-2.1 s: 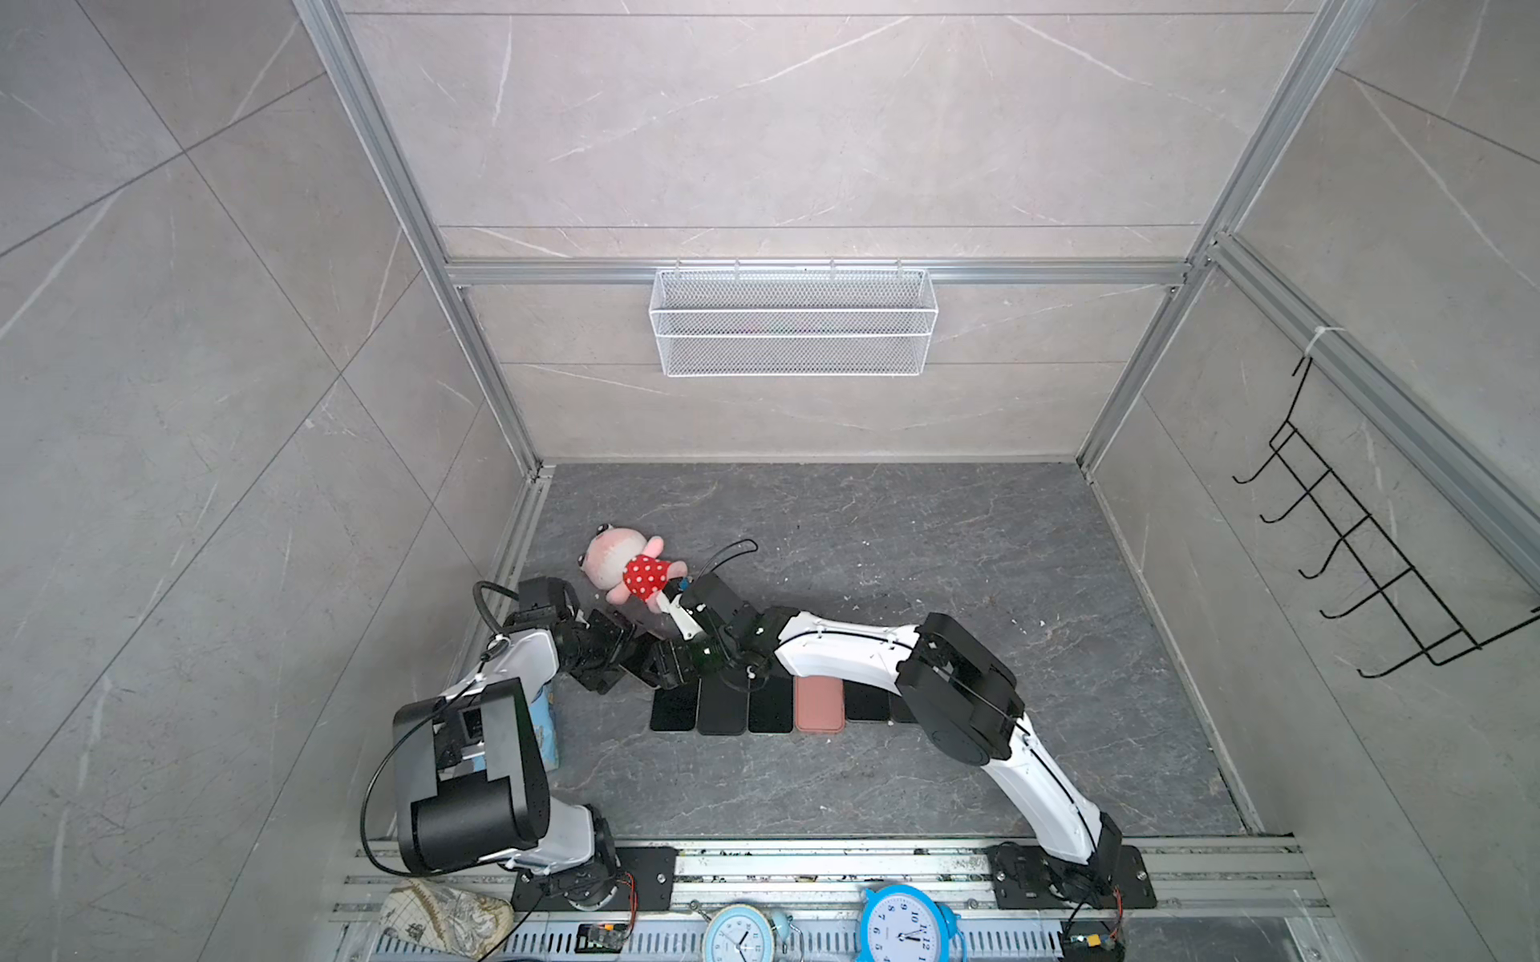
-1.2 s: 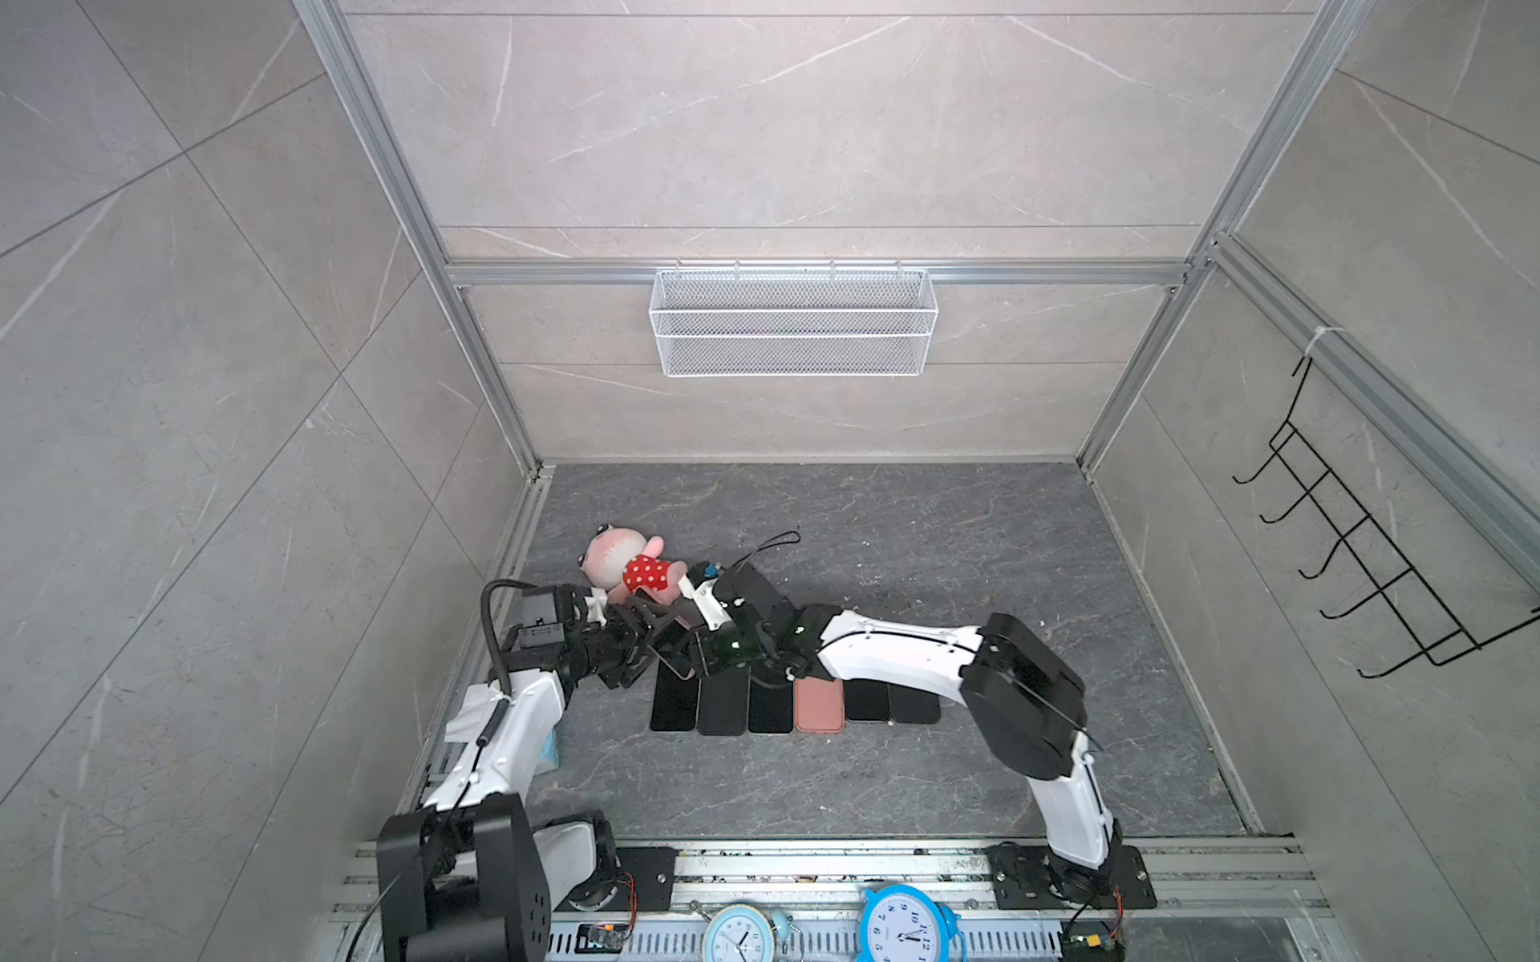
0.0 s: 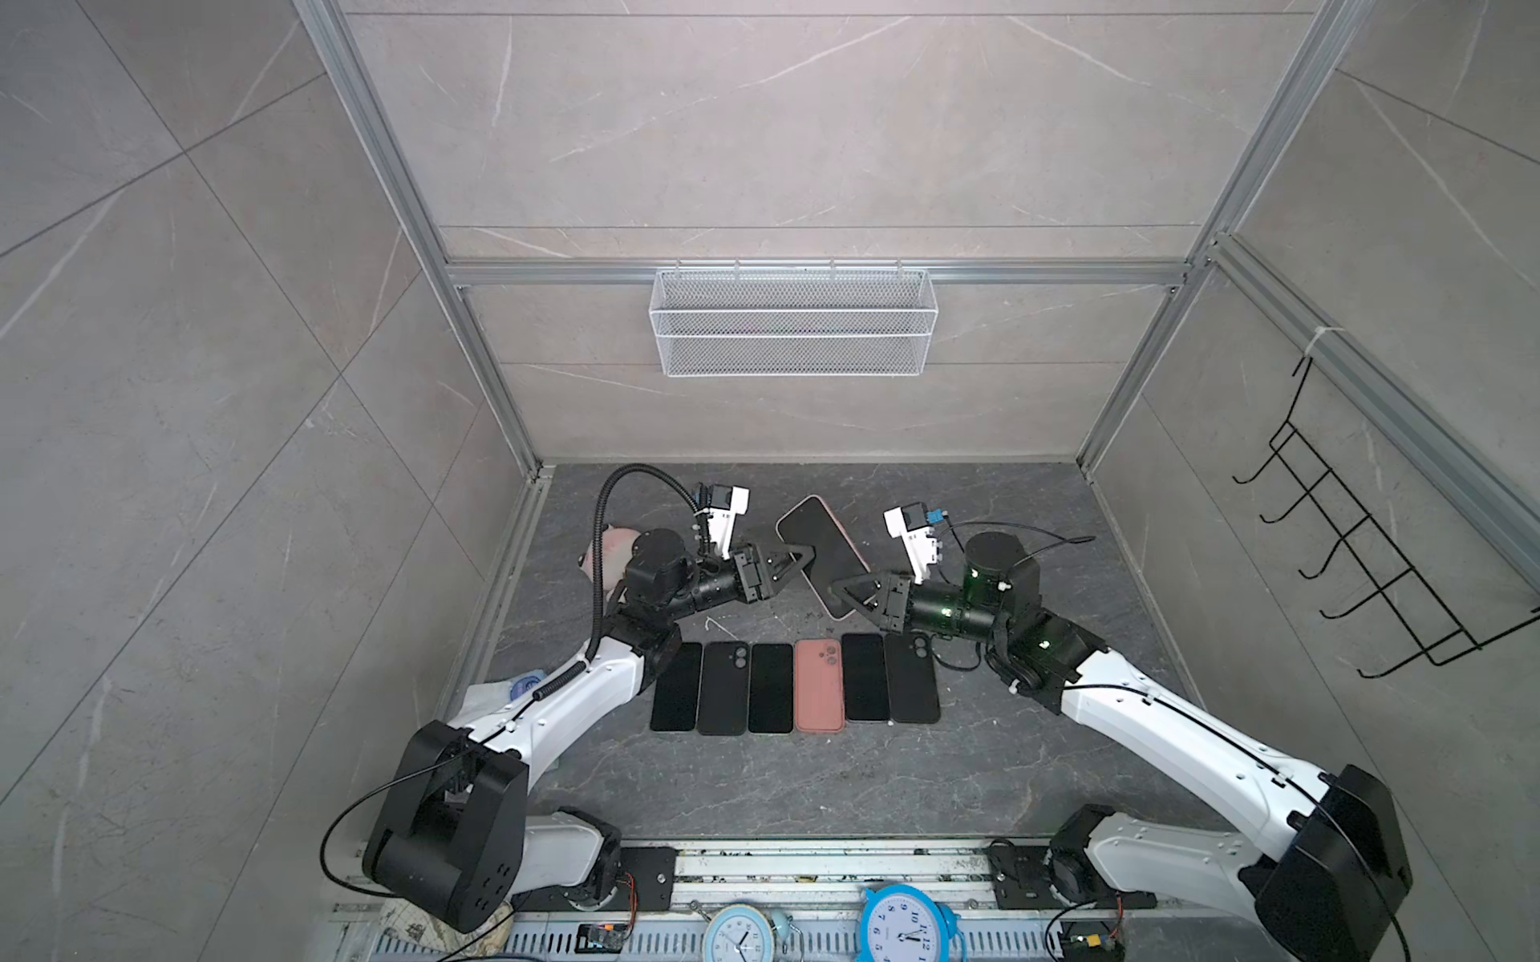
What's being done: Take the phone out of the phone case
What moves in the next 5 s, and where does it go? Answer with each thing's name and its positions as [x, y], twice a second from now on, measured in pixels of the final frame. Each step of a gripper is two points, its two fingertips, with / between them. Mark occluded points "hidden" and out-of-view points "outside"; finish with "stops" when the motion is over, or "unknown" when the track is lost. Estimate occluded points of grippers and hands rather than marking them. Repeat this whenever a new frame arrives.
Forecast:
black smartphone: [825, 556] [821, 558] [817, 560] [791, 545] [775, 530] stops
pink phone case: [825, 556] [821, 558] [817, 560] [791, 545] [775, 530] stops
robot's left gripper: [797, 552]/[811, 553] [808, 545]/[811, 546] [803, 554]/[804, 554] [766, 547]/[768, 547] [754, 529]/[755, 528] stops
robot's right gripper: [833, 586]/[835, 586] [833, 580]/[836, 579] [821, 584]/[836, 582] [829, 580]/[839, 578] [809, 601]/[811, 597] [801, 595]/[801, 593] [800, 589]/[801, 589] [800, 587]/[800, 587] stops

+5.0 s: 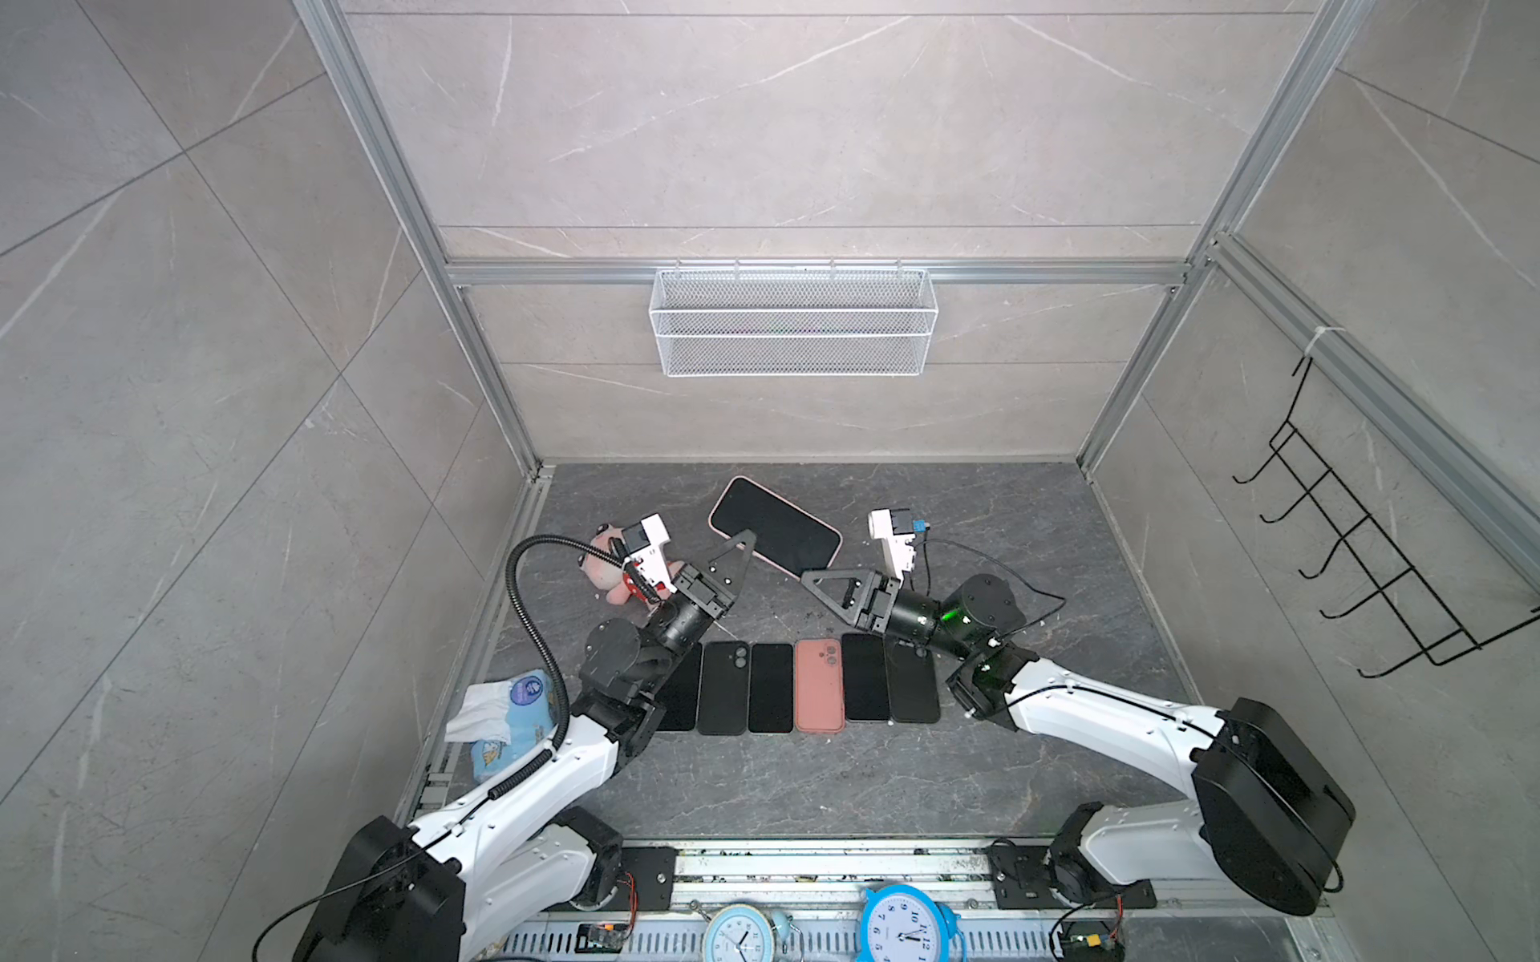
black smartphone: [775, 527] [776, 533] [777, 539] [786, 541] [787, 541] [789, 543] [789, 551] [799, 577] [806, 601] stops
pink phone case: [775, 527] [776, 533] [777, 539] [786, 541] [787, 541] [789, 543] [789, 551] [799, 577] [806, 601] stops
robot's left gripper: [751, 534]/[752, 533] [750, 534]/[751, 533] [752, 544]/[753, 542] [763, 549]/[764, 546] [766, 548]/[767, 545] [765, 544]/[767, 541] [767, 546]/[768, 543] [781, 565]/[783, 567] [786, 587]/[787, 590] stops
robot's right gripper: [802, 577]/[801, 577] [796, 581]/[795, 582] [796, 595]/[796, 595] [801, 601]/[802, 598] [802, 604]/[803, 600] [802, 604]/[805, 597] [825, 624]/[842, 606] [846, 644]/[856, 615] [836, 681]/[838, 653] [831, 680]/[832, 653] [828, 667]/[828, 653]

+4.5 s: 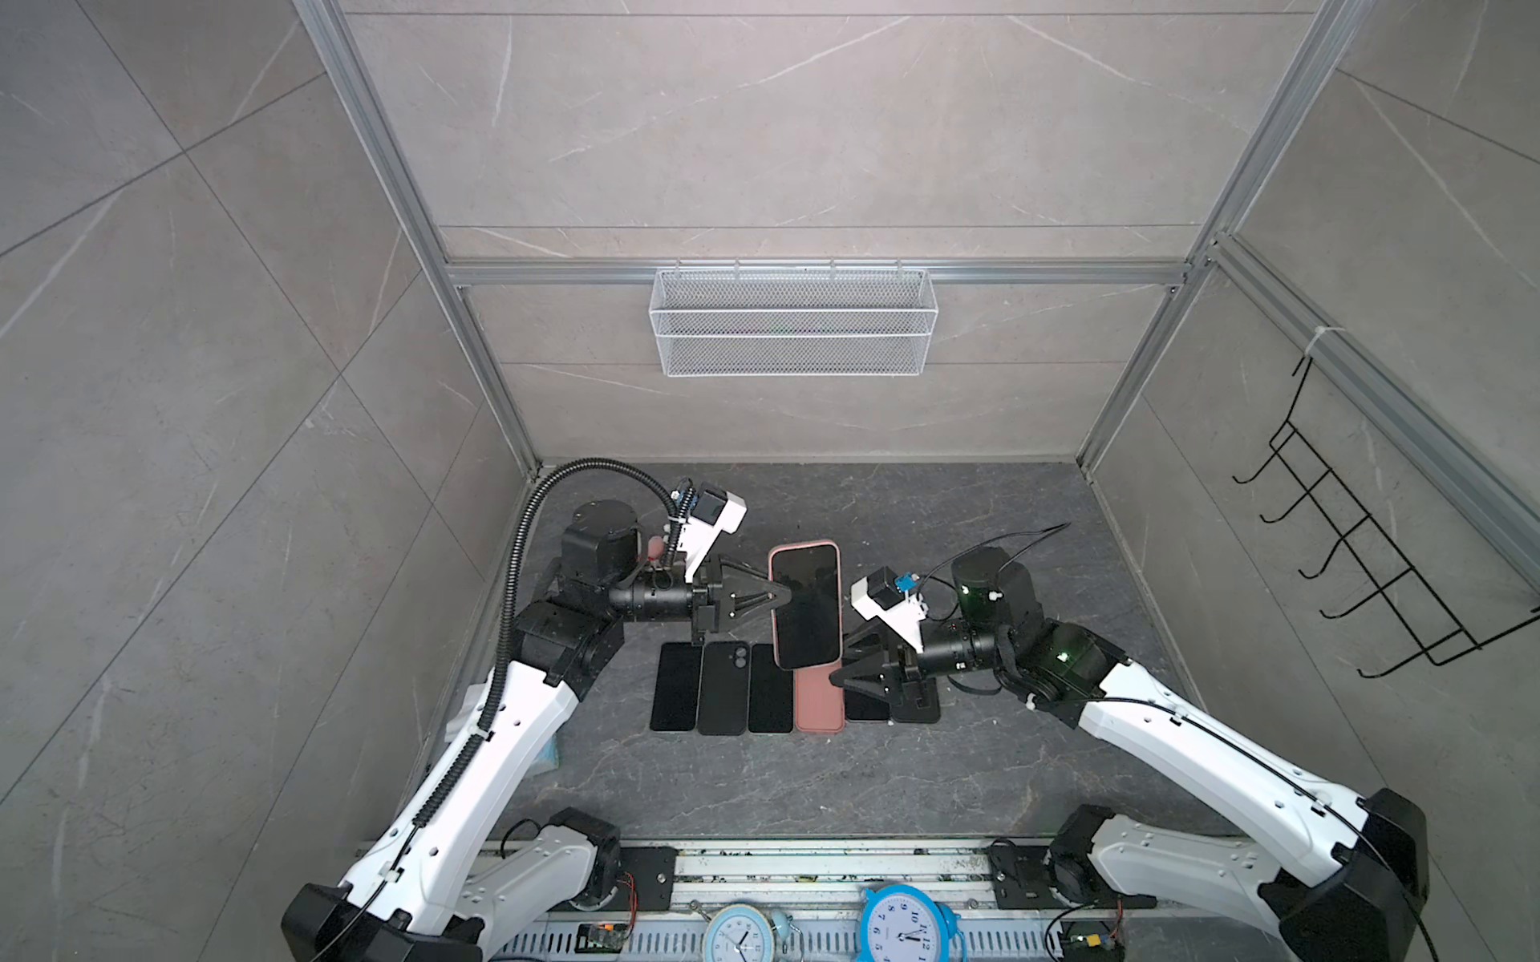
black smartphone: [806, 604] [807, 604] [808, 604] [811, 598] [817, 586] [820, 581] [818, 575] [818, 575] [816, 577] [822, 586] [825, 593]
pink phone case: [806, 604] [807, 604] [808, 604] [811, 598] [817, 586] [820, 581] [818, 575] [818, 575] [816, 577] [822, 586] [825, 593]
robot's left gripper: [787, 590]/[788, 594] [786, 593]/[787, 597] [788, 593]/[789, 597] [796, 574]/[797, 577] [804, 562]/[805, 564] [808, 553]/[809, 554] [807, 546]/[808, 545] [807, 551]/[808, 549] [803, 549]/[804, 548] [809, 562]/[810, 561] [808, 565]/[809, 564]
robot's right gripper: [831, 680]/[832, 653] [828, 667]/[828, 653] [827, 668]/[827, 660] [823, 662]/[823, 654] [820, 656]/[821, 647] [821, 648]/[822, 639] [820, 645]/[824, 630] [827, 646]/[835, 619] [821, 644]/[830, 624] [823, 624]/[831, 611] [830, 627]/[831, 625]

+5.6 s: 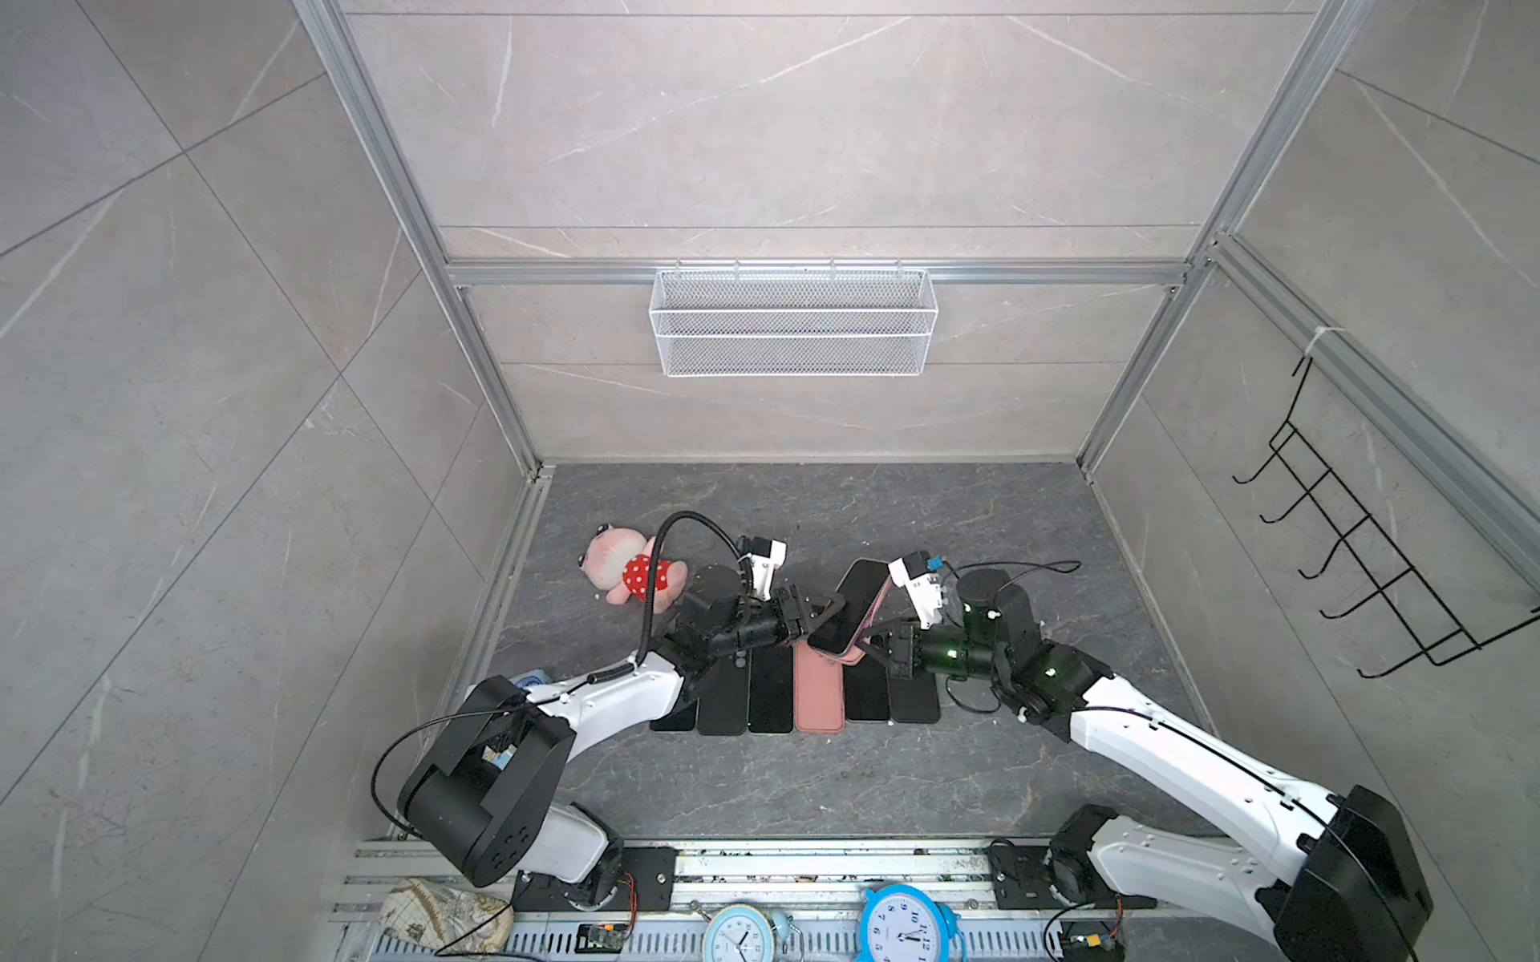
black smartphone: [847, 606] [852, 608] [851, 614] [849, 620] [852, 630] [849, 640] hidden [958, 661] [970, 673] [982, 677] [998, 686]
pink phone case: [854, 613] [861, 616] [863, 618] [866, 623] [873, 628] [881, 635] [967, 606] [1053, 560] [1085, 544] [1073, 564] [1071, 579]
robot's left gripper: [829, 612]/[844, 603] [822, 628]/[850, 631] [824, 641]/[857, 667] [834, 638]/[856, 660] [842, 646]/[846, 650] [842, 641]/[846, 645] [859, 639]/[864, 643] [938, 658]/[941, 662] [972, 685]/[975, 690] [973, 697]/[976, 702] [987, 706]/[995, 719]
robot's right gripper: [854, 638]/[855, 638] [858, 639]/[860, 639] [857, 644]/[858, 644] [854, 647]/[855, 647] [856, 653]/[857, 653] [874, 660]/[876, 660] [969, 636]/[971, 637] [1075, 575]/[1078, 576] [1080, 581]/[1082, 582] [1068, 603]/[1070, 604] [1061, 617]/[1063, 617]

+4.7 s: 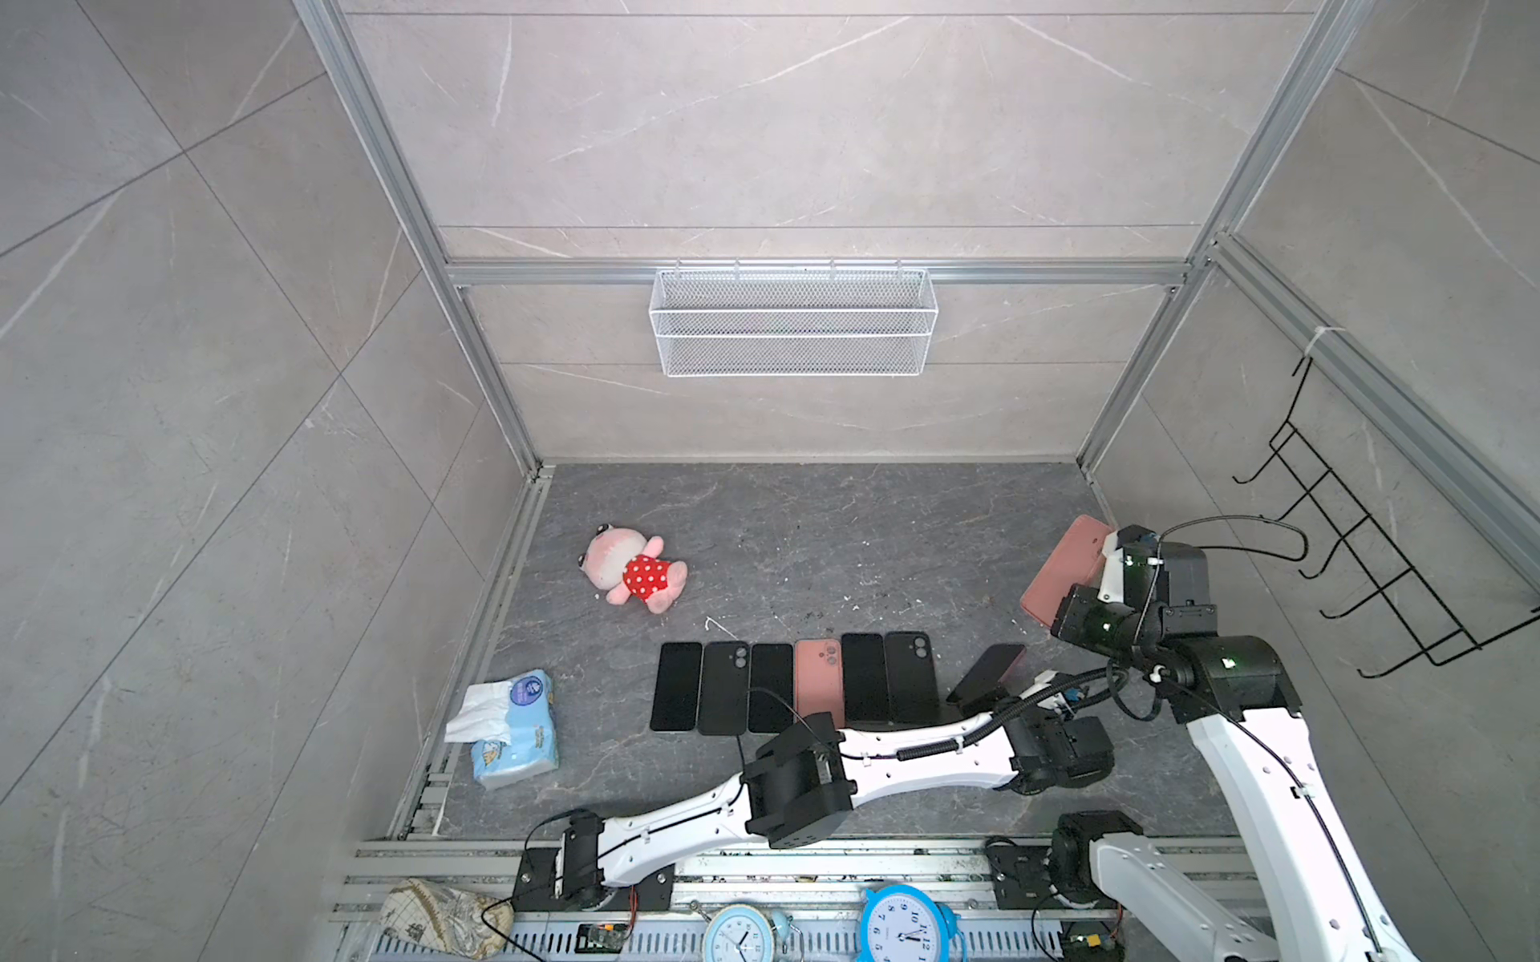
black smartphone: [987, 678] [996, 689] [995, 693] [999, 693] [999, 693] [999, 693] [999, 693] [998, 692] [993, 686] [977, 668] [960, 649]
pink phone case: [1068, 572] [1081, 577] [1103, 579] [1099, 625] [1065, 713] [1061, 721] [1057, 730] [1051, 734] [1036, 723] [1020, 692] [1004, 661]
robot's left gripper: [980, 699]/[983, 704] [983, 709]/[998, 734] [928, 679]/[964, 723] [785, 627]/[831, 656] [718, 599]/[773, 617] [707, 599]/[763, 616] [696, 589]/[752, 600] stops
robot's right gripper: [1065, 607]/[1067, 607] [1062, 617]/[1064, 618] [1107, 602]/[1109, 604] [1075, 670]/[1077, 671] [1049, 744]/[1050, 746] [1042, 744]/[1043, 746] [1053, 749]/[1055, 751] [1042, 765]/[1044, 767] [1035, 747]/[1036, 749] [1030, 708]/[1033, 709] [1014, 677]/[1027, 678]

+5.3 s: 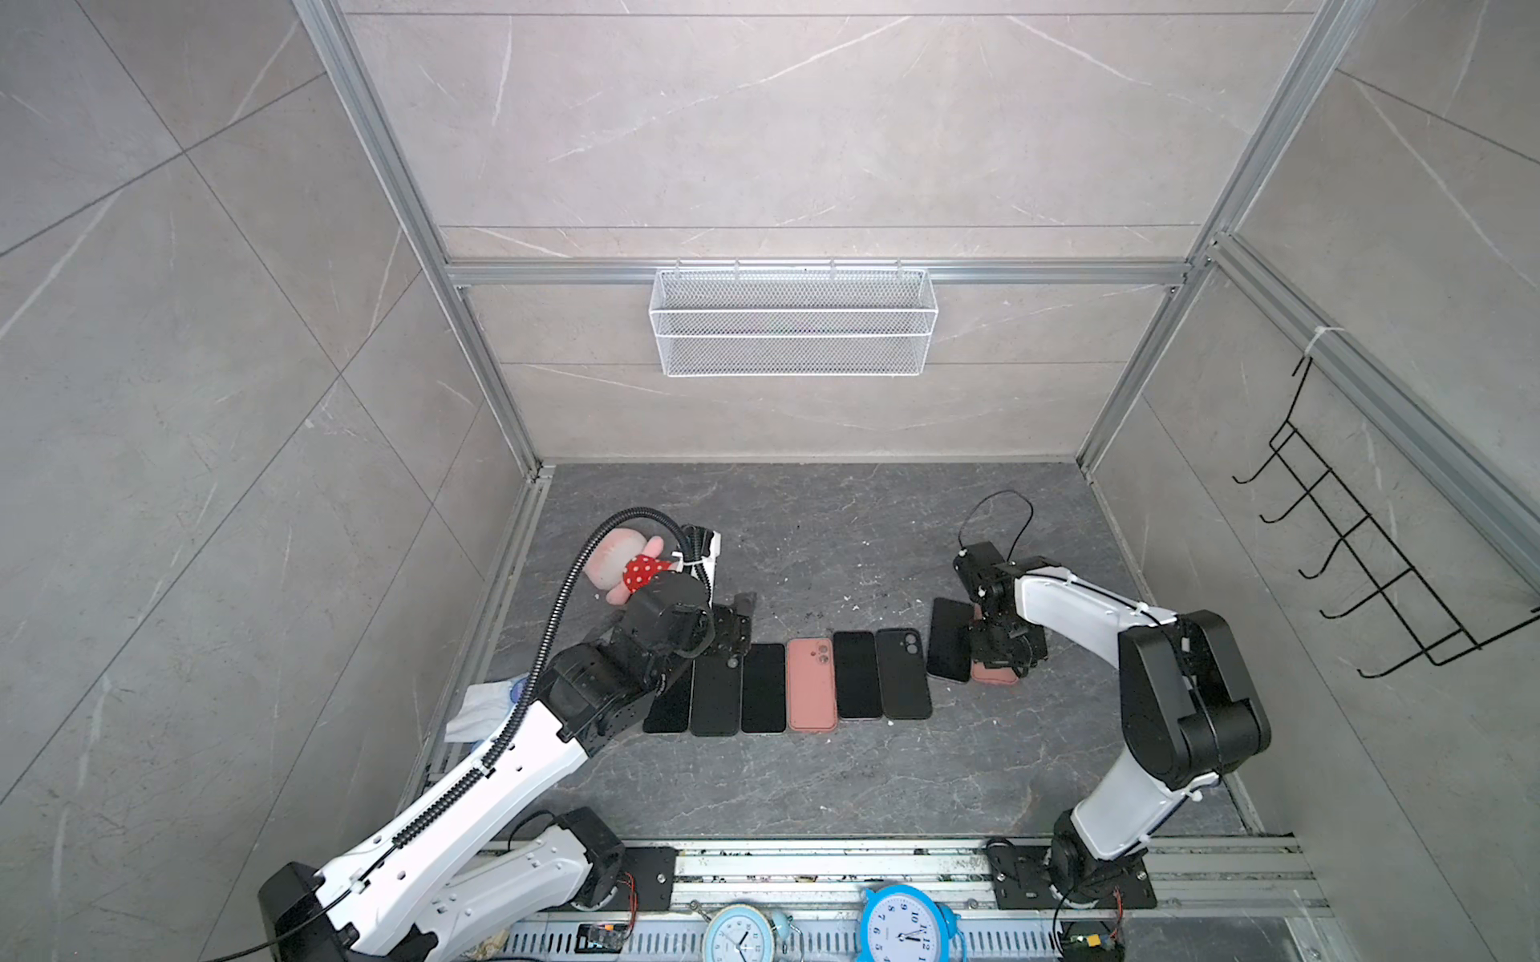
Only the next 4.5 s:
robot's right gripper: [1000, 664]/[1019, 663] [999, 661]/[1036, 660] [955, 603]/[999, 613] [948, 583]/[974, 590] [951, 598]/[973, 601] [941, 614]/[961, 614] [952, 599]/[978, 602] [984, 654]/[999, 658] [992, 685]/[1000, 687] [998, 698]/[1005, 700]

